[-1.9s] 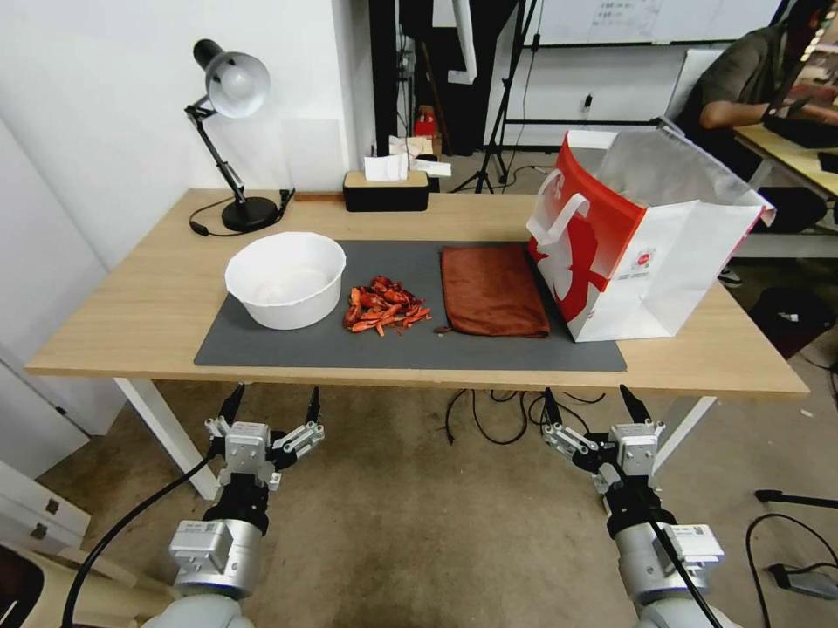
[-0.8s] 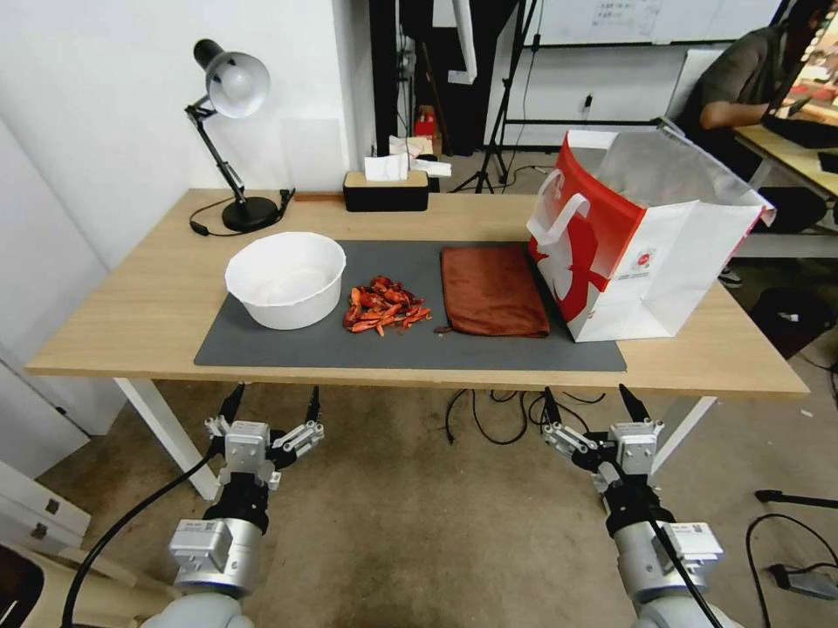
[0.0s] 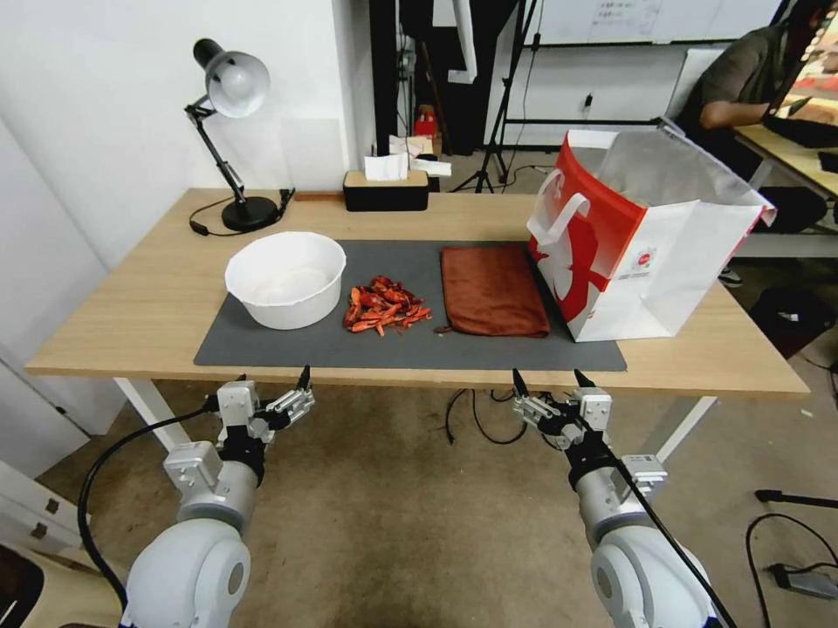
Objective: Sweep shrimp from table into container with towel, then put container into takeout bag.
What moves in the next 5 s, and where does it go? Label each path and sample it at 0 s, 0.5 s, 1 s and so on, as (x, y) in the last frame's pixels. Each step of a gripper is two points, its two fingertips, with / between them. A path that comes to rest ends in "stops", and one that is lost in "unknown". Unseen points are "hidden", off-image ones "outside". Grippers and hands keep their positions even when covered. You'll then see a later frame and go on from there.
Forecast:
white plastic bowl: (285, 280) (285, 280) (285, 280) (285, 280) (285, 280) (285, 280) (285, 280) (286, 276) (277, 266) (283, 303) (305, 375)
robot's left gripper: (244, 378)/(304, 370) (215, 312)/(278, 312) (194, 193)/(237, 236) (261, 292)/(269, 347) (264, 274)/(272, 326) (279, 275)/(275, 323) (291, 281)/(287, 324) (285, 304)/(282, 320) (277, 311)/(277, 311) (249, 313)/(248, 313) (274, 411)/(274, 411)
robot's right gripper: (576, 371)/(517, 370) (572, 376)/(514, 376) (565, 372)/(508, 373) (563, 380)/(506, 383) (568, 386)/(510, 389) (573, 393)/(517, 394) stops

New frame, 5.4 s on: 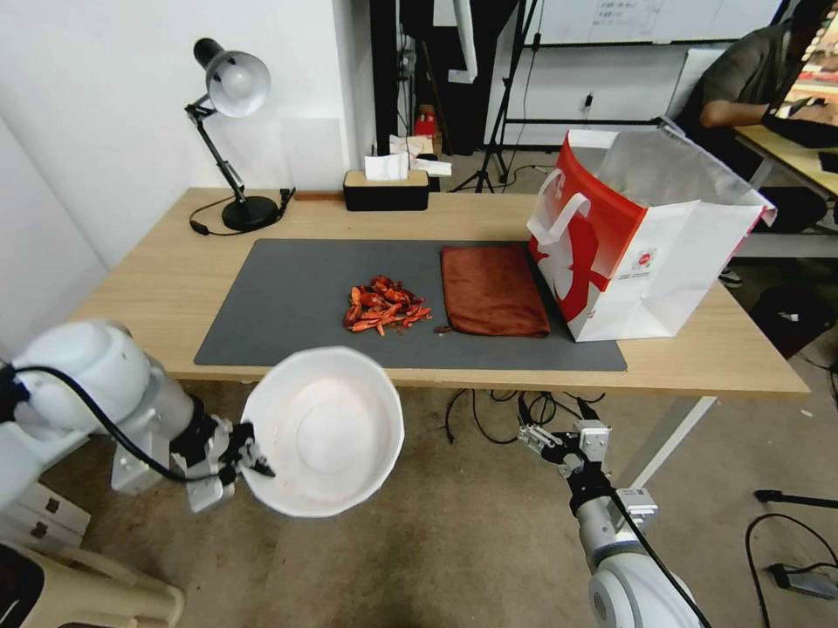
white plastic bowl: (322, 432) (320, 459) (326, 461) (338, 445) (347, 434) (350, 437) (352, 441) (342, 444) (343, 442) (345, 445) (347, 448)
robot's left gripper: (268, 474)/(268, 474) (264, 533)/(264, 533) (288, 503)/(287, 503) (299, 492)/(298, 492) (312, 476)/(312, 476) (312, 480)/(311, 480) (312, 484)/(312, 484) (303, 486)/(303, 486) (304, 484)/(304, 484) (304, 487)/(304, 487) (305, 491)/(305, 491)
robot's right gripper: (579, 399)/(522, 399) (576, 386)/(518, 386) (532, 319)/(479, 320) (482, 274)/(432, 280) (509, 264)/(458, 269) (522, 284)/(473, 289) (513, 291)/(465, 296) (512, 289)/(464, 294) (524, 291)/(475, 296) (524, 293)/(477, 297) (512, 298)/(478, 300)

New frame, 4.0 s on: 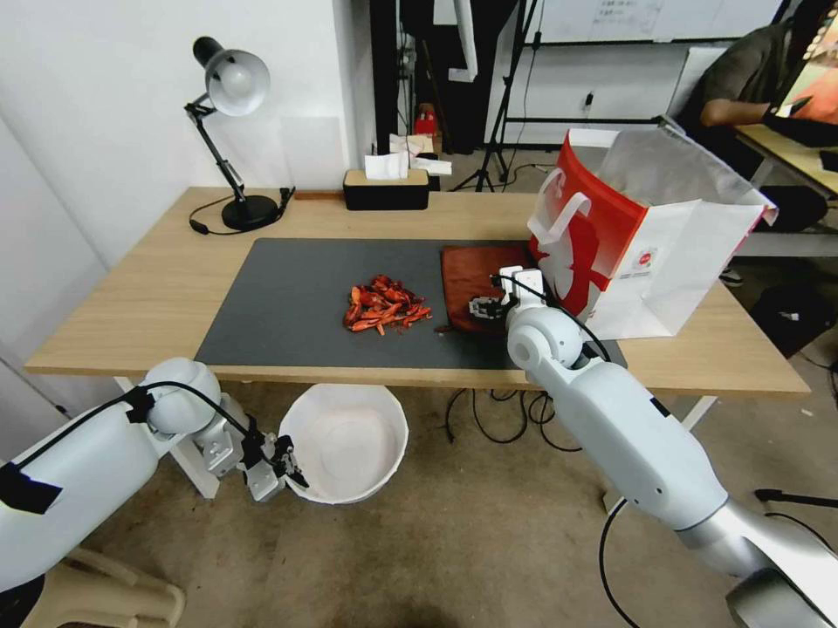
white plastic bowl: (343, 442) (345, 445) (347, 448) (349, 450) (349, 450) (346, 447) (342, 443) (339, 435) (343, 435) (345, 434) (348, 425)
brown towel: (492, 290) (491, 290) (490, 289) (489, 288) (486, 287) (478, 278) (459, 245) (441, 231) (438, 248) (434, 261) (429, 267)
robot's left gripper: (304, 484)/(304, 484) (304, 487)/(304, 487) (305, 491)/(305, 491) (308, 494)/(308, 494) (309, 494)/(309, 494) (308, 492)/(308, 492) (305, 486)/(305, 486) (307, 480)/(307, 480) (308, 482)/(308, 483) (310, 481)/(310, 481) (311, 464)/(311, 464)
robot's right gripper: (524, 291)/(475, 296) (524, 293)/(477, 297) (512, 298)/(478, 300) (495, 304)/(484, 304) (481, 301)/(479, 301) (490, 271)/(489, 271) (469, 218)/(467, 218) (448, 196)/(447, 197) (444, 245)/(442, 245) (436, 262)/(435, 262) (429, 278)/(428, 279)

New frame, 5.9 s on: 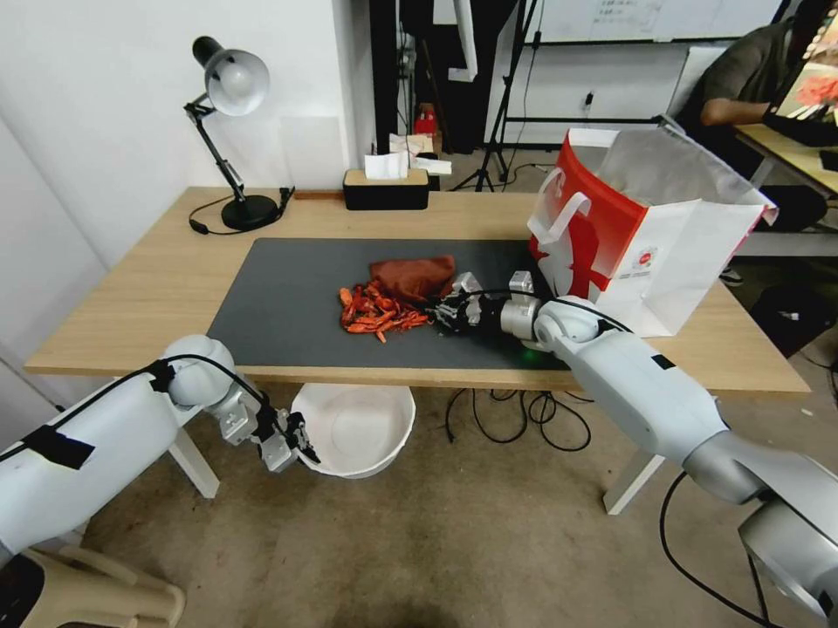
white plastic bowl: (352, 420) (351, 419) (364, 424) (378, 412) (384, 412) (385, 412) (382, 412) (378, 413) (376, 412) (373, 411) (369, 410)
brown towel: (415, 283) (412, 290) (416, 298) (418, 305) (416, 312) (413, 324) (411, 335) (410, 341) (405, 350) (404, 357) (403, 365)
pile of red shrimp: (378, 310) (375, 317) (375, 323) (373, 328) (370, 333) (365, 341) (361, 352) (359, 362) (356, 374) (354, 380) (353, 381)
robot's left gripper: (316, 460)/(316, 460) (314, 458)/(314, 459) (325, 463)/(325, 463) (338, 446)/(338, 446) (342, 445)/(342, 445) (342, 443)/(342, 443) (340, 444)/(340, 445) (337, 448)/(337, 448) (336, 446)/(336, 446) (335, 443)/(335, 443) (333, 440)/(333, 440)
robot's right gripper: (418, 303)/(418, 304) (421, 312)/(421, 313) (426, 324)/(426, 325) (429, 333)/(428, 334) (420, 337)/(419, 338) (416, 354)/(416, 355) (417, 366)/(416, 367) (412, 373)/(411, 375) (409, 384)/(408, 385) (405, 390)/(404, 392) (404, 401)/(403, 403)

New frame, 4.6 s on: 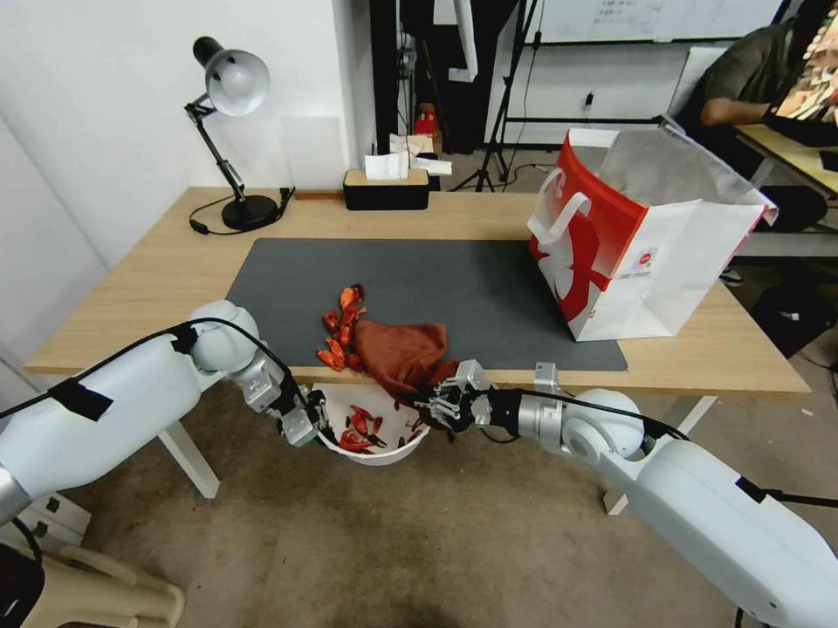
white plastic bowl: (372, 411) (369, 410) (365, 410) (364, 411) (363, 412) (366, 412) (360, 413) (349, 411) (338, 410) (333, 411) (330, 410)
brown towel: (403, 358) (403, 366) (402, 374) (406, 376) (409, 371) (411, 329) (406, 279) (394, 270) (381, 260) (373, 270) (360, 284)
pile of red shrimp: (354, 381) (353, 381) (352, 382) (351, 383) (350, 383) (349, 384) (347, 384) (341, 381) (335, 378) (333, 381) (329, 382)
robot's left gripper: (334, 442)/(334, 442) (333, 440)/(333, 440) (331, 439)/(330, 439) (328, 442)/(327, 442) (326, 444)/(326, 445) (326, 445)/(326, 446) (322, 448)/(322, 448) (306, 442)/(306, 442) (297, 441)/(297, 441) (294, 445)/(294, 445) (289, 440)/(289, 440)
robot's right gripper: (403, 392)/(403, 394) (403, 403)/(402, 404) (408, 404)/(407, 405) (416, 382)/(415, 384) (417, 355)/(416, 356) (424, 301)/(423, 302) (429, 240)/(428, 240) (407, 204)/(406, 204) (375, 245)/(374, 245) (358, 286)/(357, 286) (351, 306)/(350, 307)

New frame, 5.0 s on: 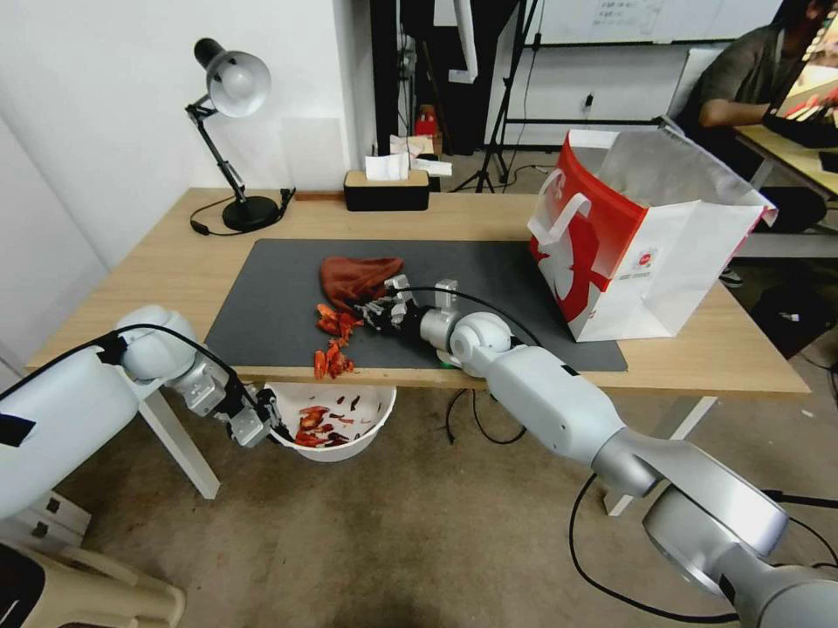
white plastic bowl: (330, 410) (332, 408) (335, 406) (334, 404) (333, 403) (330, 400) (325, 399) (318, 404) (312, 411) (310, 417) (309, 417)
brown towel: (360, 284) (357, 297) (353, 310) (350, 321) (347, 331) (347, 343) (349, 355) (343, 361) (332, 365) (320, 358) (316, 357)
pile of red shrimp: (329, 382) (330, 383) (331, 383) (331, 389) (330, 395) (327, 399) (322, 402) (319, 410) (316, 418) stops
robot's left gripper: (289, 440)/(289, 440) (291, 435)/(291, 435) (293, 430)/(293, 430) (292, 431)/(292, 431) (289, 427)/(289, 427) (287, 421)/(286, 421) (283, 416)/(283, 416) (275, 422)/(275, 423) (276, 448)/(276, 448) (275, 454)/(275, 454) (275, 455)/(275, 455)
robot's right gripper: (351, 306)/(350, 307) (356, 321)/(355, 322) (361, 341)/(361, 342) (352, 352)/(351, 353) (355, 358)/(354, 359) (354, 363)/(353, 364) (361, 372)/(361, 373) (353, 373)/(352, 374) (330, 364)/(329, 364) (329, 320)/(328, 320) (313, 332)/(312, 332)

